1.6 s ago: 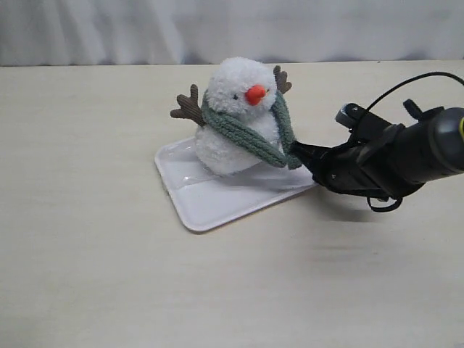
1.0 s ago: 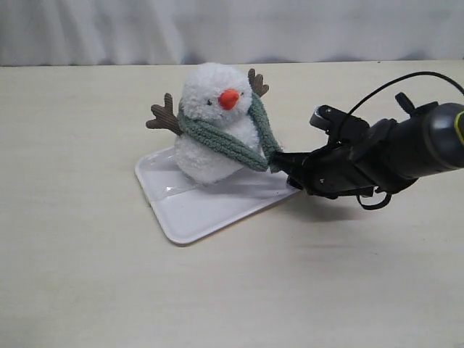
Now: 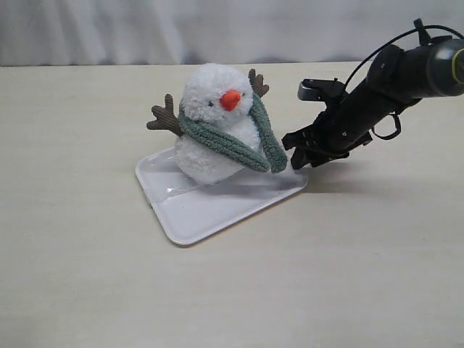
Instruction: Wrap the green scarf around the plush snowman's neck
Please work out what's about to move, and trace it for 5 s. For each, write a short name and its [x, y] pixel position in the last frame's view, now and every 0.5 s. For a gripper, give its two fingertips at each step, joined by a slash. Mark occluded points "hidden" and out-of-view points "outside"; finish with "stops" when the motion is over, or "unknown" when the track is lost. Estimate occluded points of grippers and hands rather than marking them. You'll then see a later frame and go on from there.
white plush snowman: [213, 124] [218, 114] [225, 106] [234, 102] stops
green scarf: [233, 136] [233, 130] [236, 125] [242, 122] [244, 122] [244, 122] [242, 122] [239, 122] [229, 129] stops
white rectangular tray: [218, 186] [218, 172] [221, 162] [227, 156] stops
robot's right gripper: [292, 165]/[311, 164] [288, 166]/[295, 166] [289, 170]/[294, 171] [293, 169]/[303, 172] [294, 152]/[315, 154] [259, 124]/[285, 121] [268, 135]/[271, 135] [258, 130]/[260, 131] [239, 138]/[241, 139] [236, 143]/[238, 143] [226, 148]/[246, 150]

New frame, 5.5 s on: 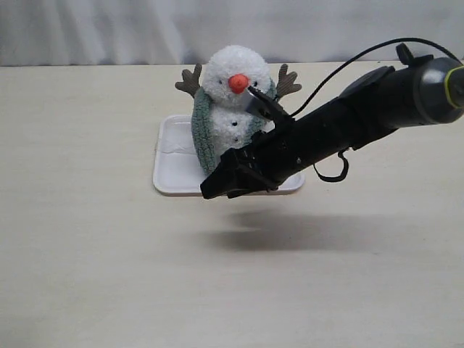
green scarf: [229, 129] [229, 129] [229, 128] [229, 127] [229, 124] [231, 122] [233, 120] [240, 120] stops
robot's right gripper: [201, 193]/[225, 195] [174, 165]/[206, 153] [183, 168]/[214, 156] [188, 178]/[217, 166] [193, 168]/[196, 167] [171, 147]/[174, 146] [206, 140]/[208, 138] [238, 121]/[240, 119] [261, 127]/[263, 125] [252, 157]/[271, 135] [224, 153]/[261, 131]

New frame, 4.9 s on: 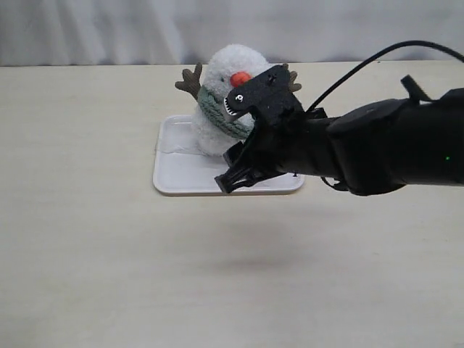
robot's right gripper: [227, 161]/[258, 140] [246, 94]/[285, 78] [327, 67]/[331, 66] outside outside outside outside outside outside outside outside

